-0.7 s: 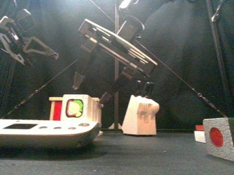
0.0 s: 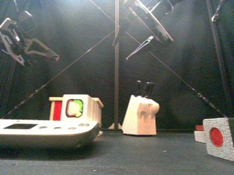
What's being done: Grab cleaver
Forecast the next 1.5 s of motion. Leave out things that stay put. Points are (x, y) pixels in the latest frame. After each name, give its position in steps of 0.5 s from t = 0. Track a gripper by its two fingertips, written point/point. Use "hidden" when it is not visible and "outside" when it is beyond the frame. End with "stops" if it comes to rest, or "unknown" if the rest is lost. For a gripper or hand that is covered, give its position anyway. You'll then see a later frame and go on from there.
right gripper: (113, 45)/(127, 59) (122, 54)/(135, 61) (125, 69)/(138, 75) (131, 78)/(144, 82)

